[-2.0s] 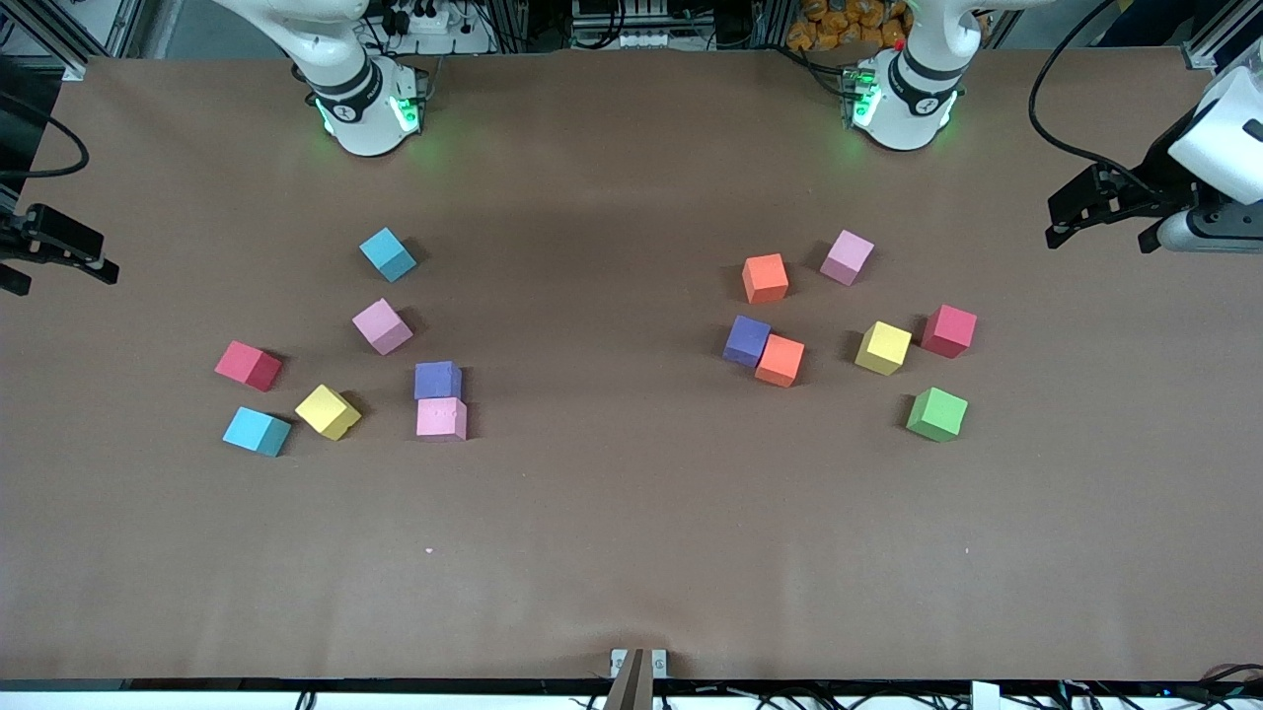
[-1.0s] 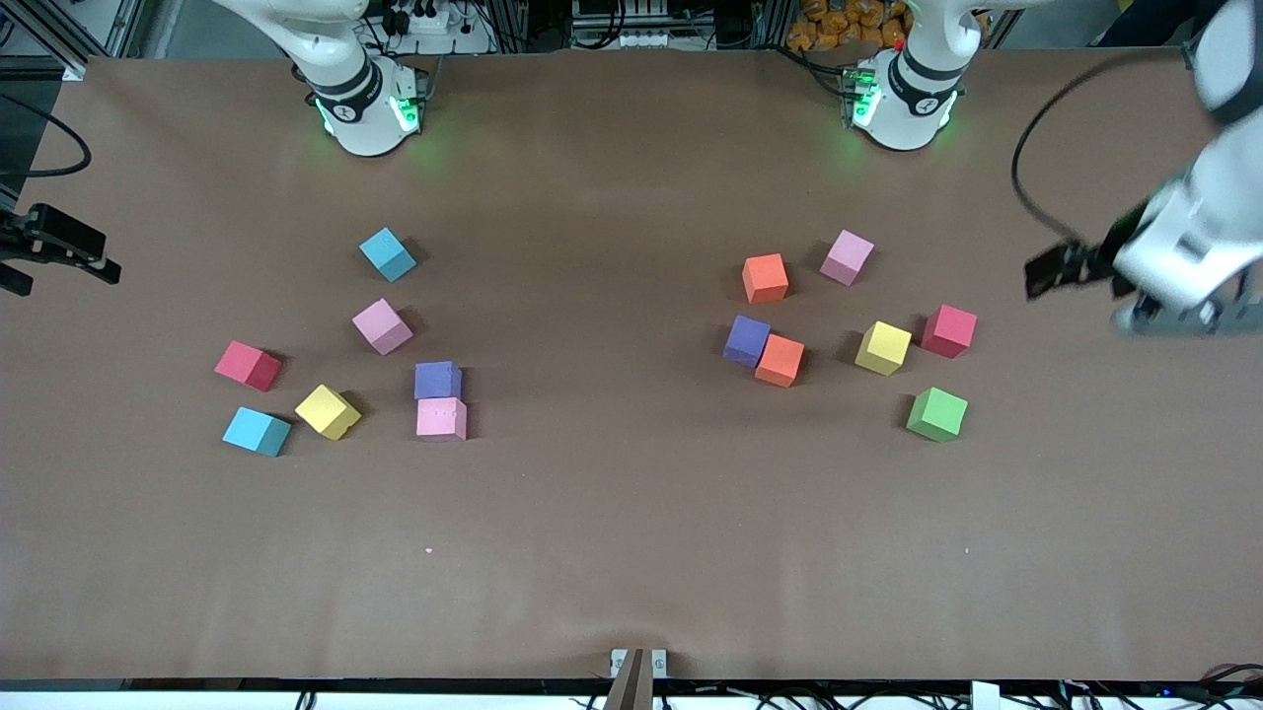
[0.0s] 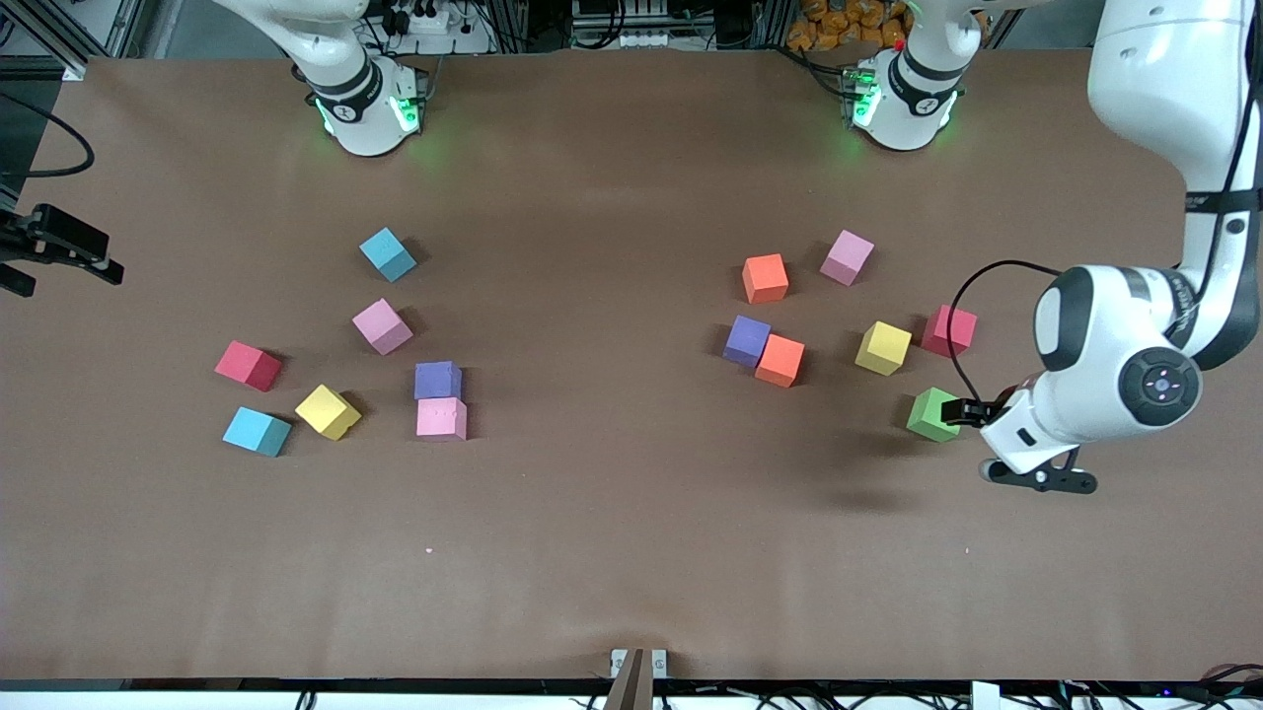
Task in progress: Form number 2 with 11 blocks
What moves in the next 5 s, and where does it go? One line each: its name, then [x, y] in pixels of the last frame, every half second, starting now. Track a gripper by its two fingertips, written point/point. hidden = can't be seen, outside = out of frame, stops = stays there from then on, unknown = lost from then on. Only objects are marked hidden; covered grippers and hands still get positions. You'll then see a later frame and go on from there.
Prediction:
green block: [937, 414] [937, 414] [937, 414] [937, 414] [937, 414] [902, 402] hidden [645, 245] [614, 221] [608, 210] [610, 208]
robot's left gripper: [951, 421]/[1012, 429] [925, 413]/[981, 429] [922, 405]/[975, 424] [916, 400]/[968, 418] [922, 403]/[953, 413] [895, 396]/[927, 400] [787, 338]/[819, 336] [655, 246]/[684, 239] [588, 203]/[615, 200] [598, 196]/[624, 195] [596, 197]/[622, 198]
robot's right gripper: [37, 288]/[119, 277] [37, 288]/[119, 277] [38, 292]/[119, 281] [40, 297]/[121, 286] [111, 336]/[185, 321] [158, 368]/[228, 352] [214, 414]/[279, 398] [254, 447]/[311, 427] [273, 458]/[321, 423] [296, 445]/[334, 404] [306, 436]/[338, 392]

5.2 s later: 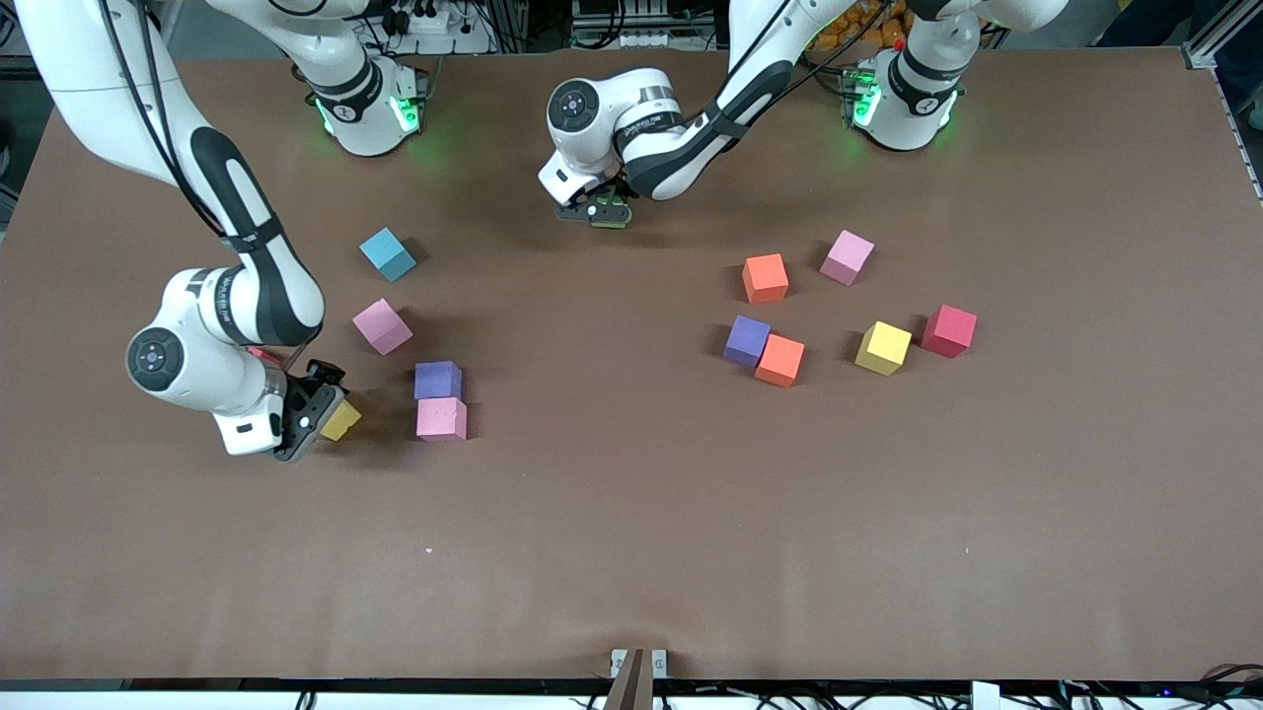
yellow block: [328, 412] [335, 413] [343, 414] [377, 386] [439, 327] [495, 265] [526, 209] [545, 209] [559, 210] [567, 207] [573, 206]
robot's left gripper: [595, 197]/[623, 199] [575, 198]/[624, 200] [634, 271]/[686, 259] [724, 346]/[768, 314] [756, 368]/[792, 328] [771, 382]/[805, 340] [798, 395]/[829, 351] [809, 404]/[827, 354] [789, 392]/[802, 343] [775, 375]/[789, 328] [772, 374]/[786, 327]
robot's right gripper: [309, 436]/[341, 392] [314, 432]/[344, 390] [318, 435]/[335, 406] [364, 397]/[374, 365] [441, 337]/[442, 305] [502, 270]/[503, 242] [530, 215]/[535, 189] [555, 213]/[557, 188] [562, 220]/[564, 197] [572, 215]/[574, 191] [579, 216]/[580, 193]

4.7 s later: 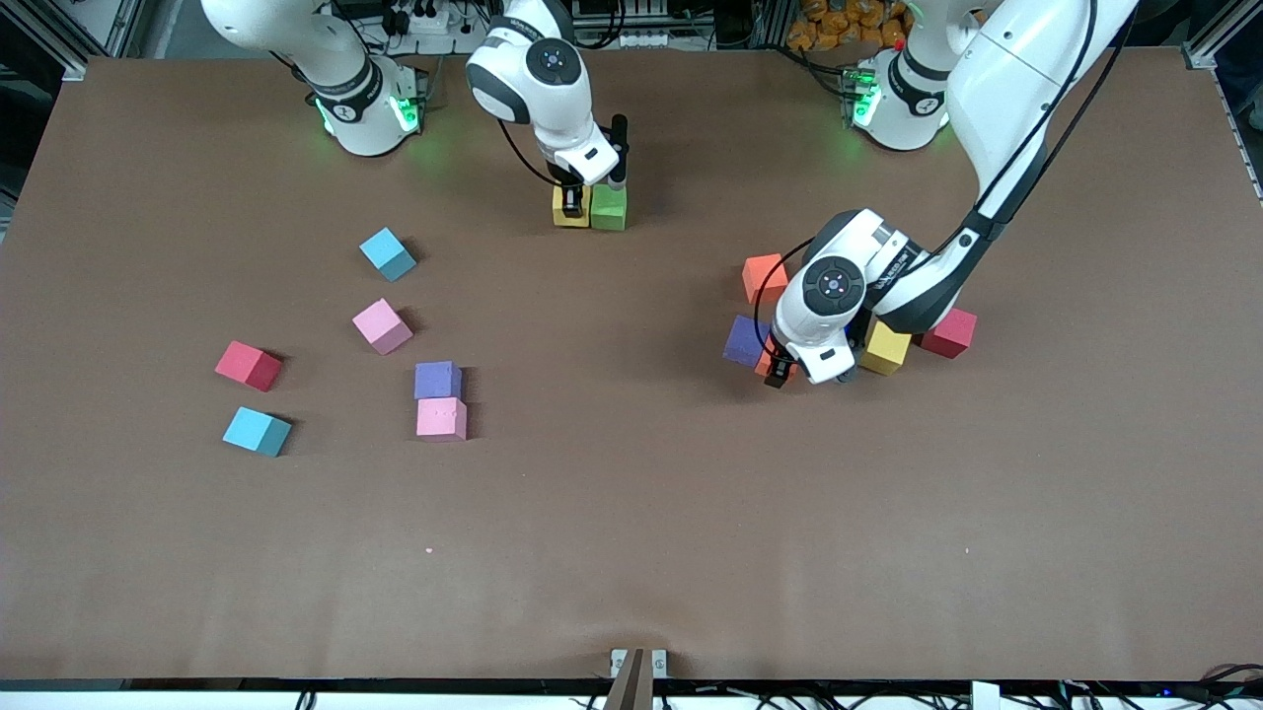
orange block: [780, 361] [780, 361] [780, 361] [780, 361] [791, 360] [809, 358] [799, 344] [730, 293] [679, 244] [655, 216] [646, 209]
robot's left gripper: [773, 373]/[787, 326] [772, 374]/[786, 327] [772, 375]/[786, 328] [774, 375]/[788, 329] [776, 373]/[787, 333] [789, 378]/[796, 346] [799, 363]/[804, 329] [724, 309]/[726, 276] [678, 257]/[676, 227] [655, 227]/[656, 198] [647, 222]/[649, 194]
robot's right gripper: [576, 215]/[577, 192] [581, 217]/[581, 194] [581, 218]/[581, 195] [582, 224]/[583, 184] [582, 222]/[584, 179] [512, 251]/[529, 205] [389, 309]/[427, 270] [326, 316]/[369, 282] [347, 340]/[388, 307] [356, 345]/[396, 312] [358, 345]/[397, 313]

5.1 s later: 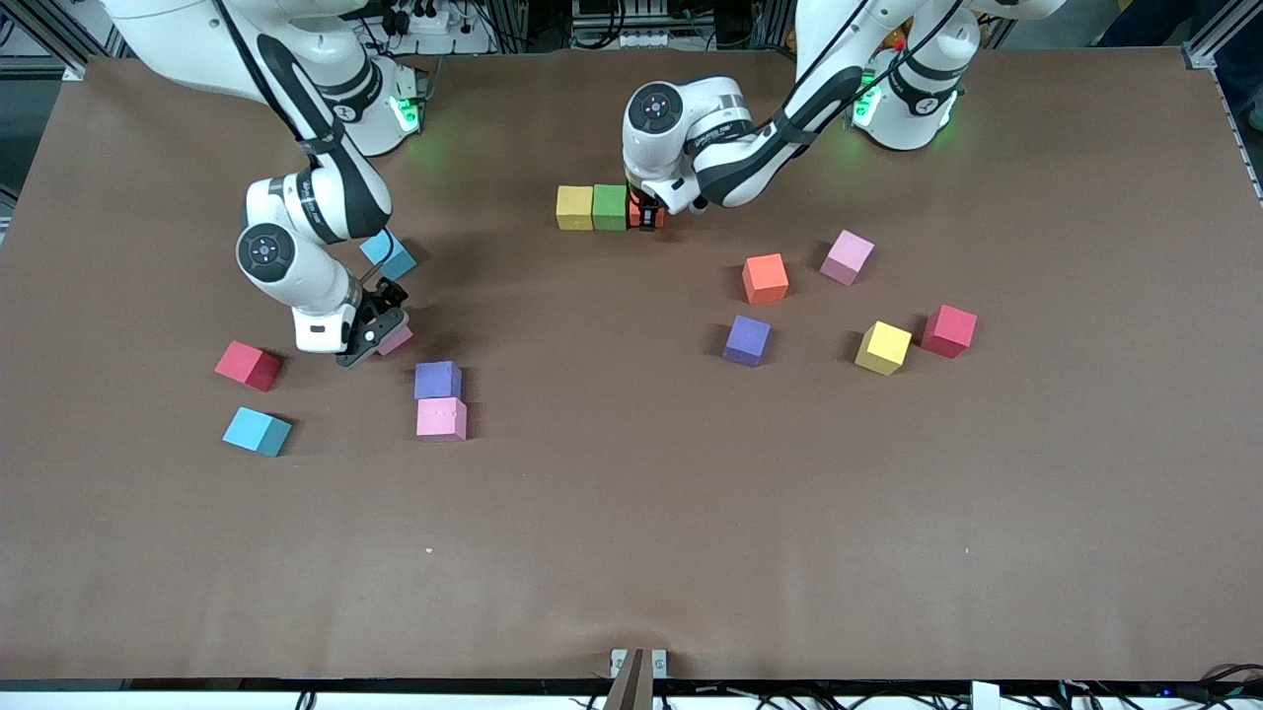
pink block: [383, 325] [383, 325] [383, 325] [381, 331] [380, 326] [402, 319] [453, 304] [500, 296] [577, 275] [624, 256] [631, 256]
robot's left gripper: [646, 223]/[648, 194] [646, 227]/[647, 198] [642, 225]/[643, 196] [640, 234]/[642, 189] [644, 236]/[646, 190] [679, 278]/[677, 229] [748, 346]/[743, 295] [761, 381]/[761, 331] [751, 382]/[761, 334] [748, 380]/[764, 334] [732, 367]/[767, 331]
robot's right gripper: [359, 345]/[398, 312] [358, 349]/[396, 316] [359, 347]/[396, 314] [361, 347]/[393, 316] [354, 344]/[379, 319] [379, 328]/[405, 302] [436, 311]/[465, 287] [478, 303]/[509, 283] [561, 278]/[594, 266] [606, 256]/[638, 251] [619, 257]/[650, 256]

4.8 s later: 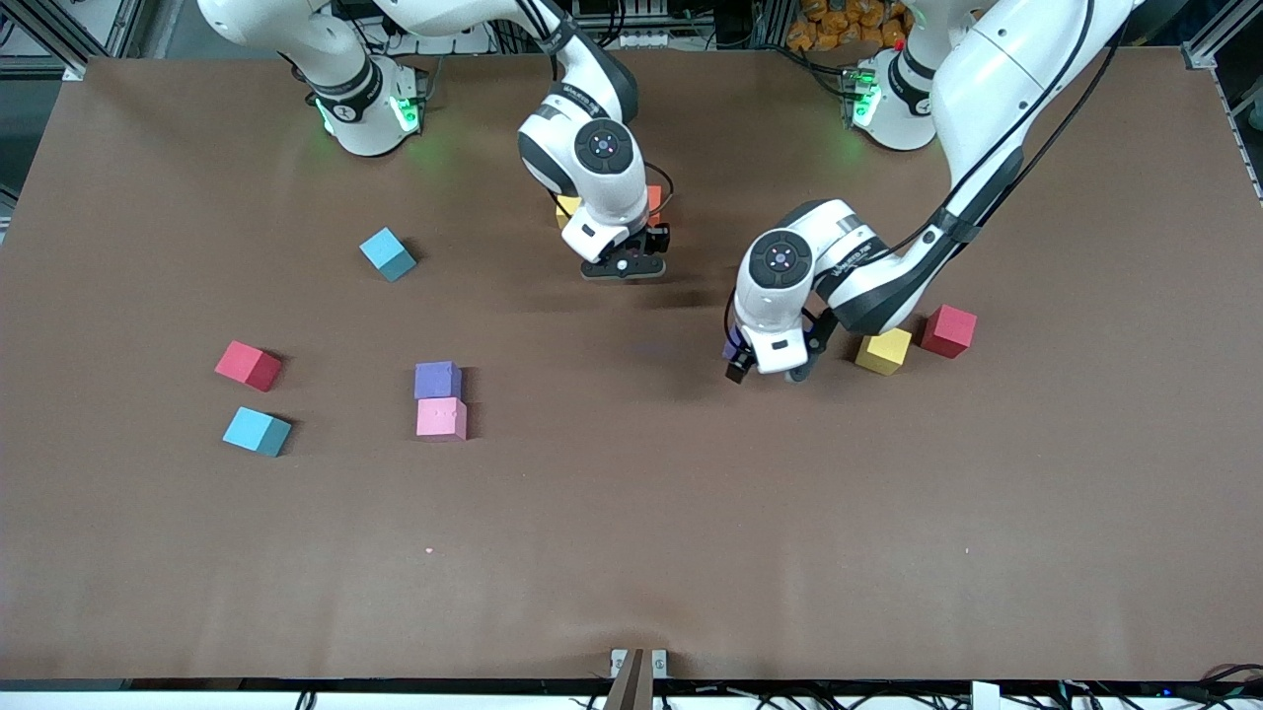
robot's left gripper: [741, 372]/[766, 329] [728, 360]/[768, 330] [727, 361]/[759, 323] [744, 367]/[759, 319] [744, 352]/[760, 306] [743, 353]/[760, 307] [745, 350]/[758, 316] [753, 365]/[765, 336] [745, 365]/[764, 340] [740, 366]/[765, 346] [701, 344]/[731, 332]
robot's right gripper: [614, 259]/[646, 257] [622, 254]/[653, 253] [626, 251]/[657, 251] [629, 246]/[660, 245] [628, 245]/[659, 244] [627, 243]/[658, 241] [627, 241]/[657, 240] [622, 241]/[662, 239] [624, 240]/[668, 238] [612, 247]/[664, 242] [498, 297]/[556, 286]

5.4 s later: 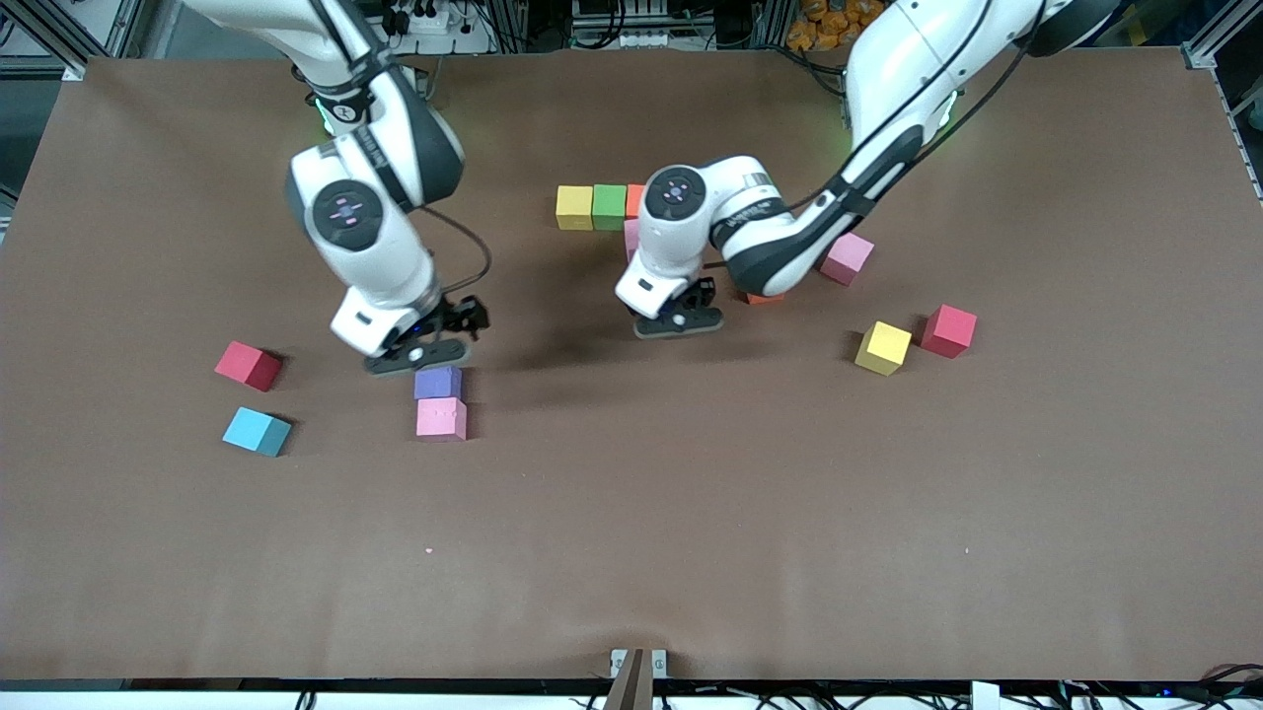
robot's left gripper: [652, 318]/[683, 314] [629, 290]/[660, 288] [638, 281]/[668, 281] [636, 279]/[666, 278] [634, 279]/[664, 278] [630, 278]/[660, 277] [622, 275]/[668, 275] [620, 290]/[670, 284] [679, 289]/[730, 280] [743, 285]/[793, 278] [752, 283]/[801, 276]
robot's right gripper: [415, 345]/[474, 335] [390, 367]/[449, 358] [358, 386]/[414, 377] [343, 390]/[400, 381] [349, 382]/[404, 372] [355, 379]/[409, 369] [378, 379]/[431, 367] [403, 374]/[455, 360] [406, 384]/[457, 370] [408, 391]/[459, 378] [411, 392]/[455, 381]

